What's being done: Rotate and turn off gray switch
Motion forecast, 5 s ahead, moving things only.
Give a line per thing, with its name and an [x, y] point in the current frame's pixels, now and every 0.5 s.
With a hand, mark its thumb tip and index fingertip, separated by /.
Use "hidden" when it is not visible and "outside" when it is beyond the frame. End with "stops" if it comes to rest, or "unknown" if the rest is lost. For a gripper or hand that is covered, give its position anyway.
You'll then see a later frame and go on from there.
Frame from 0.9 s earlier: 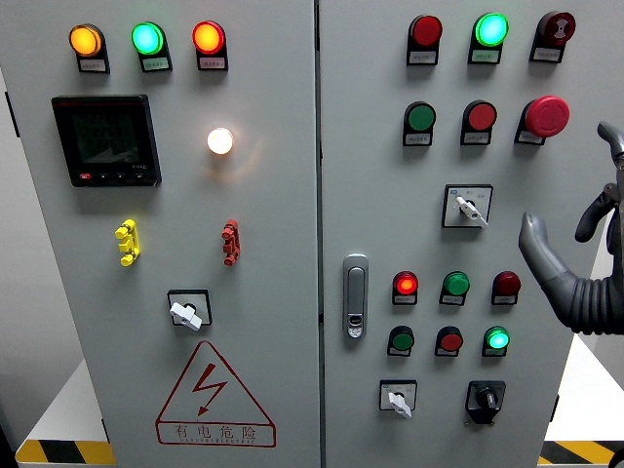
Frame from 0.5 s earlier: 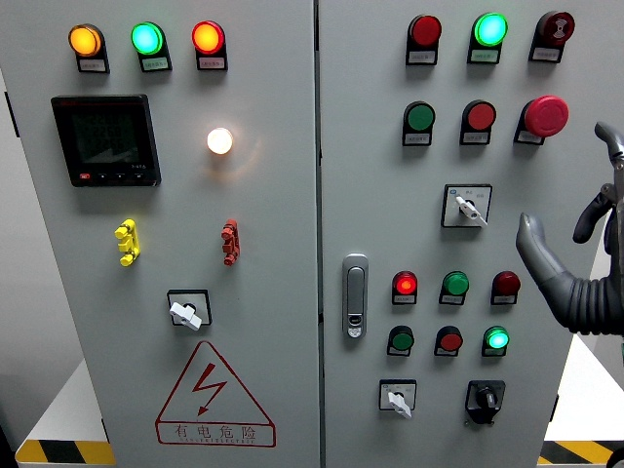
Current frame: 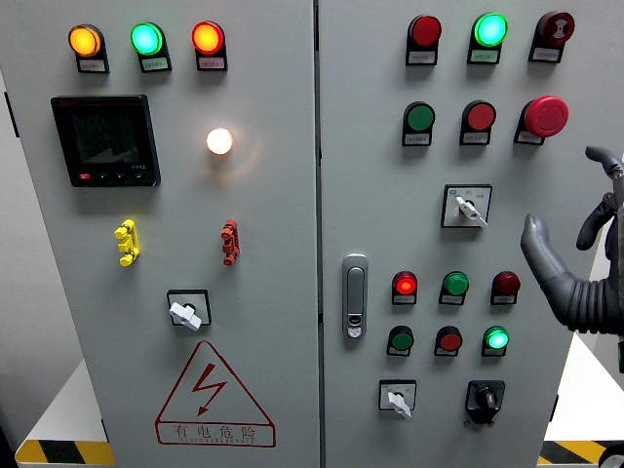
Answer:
right robot hand: [532, 217]/[589, 152] [518, 222]/[557, 196] [496, 228]/[525, 226] [466, 236]/[496, 227] [457, 235]/[487, 220] [451, 227]/[481, 217] [450, 219]/[480, 217] [441, 224]/[481, 217] [437, 229]/[481, 218] [437, 228]/[482, 219] [454, 215]/[483, 220]

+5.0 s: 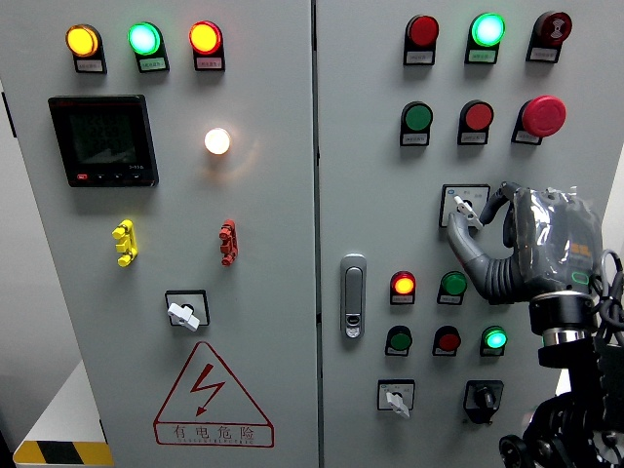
right robot hand: [454, 214]/[483, 220] [454, 209]/[482, 217] [455, 208]/[482, 218] [458, 206]/[482, 219] [463, 204]/[482, 218] [465, 203]/[483, 216] [469, 202]/[482, 223] [473, 204]/[486, 227] [481, 212]/[495, 223] [491, 221]/[508, 212] [500, 227]/[522, 197]

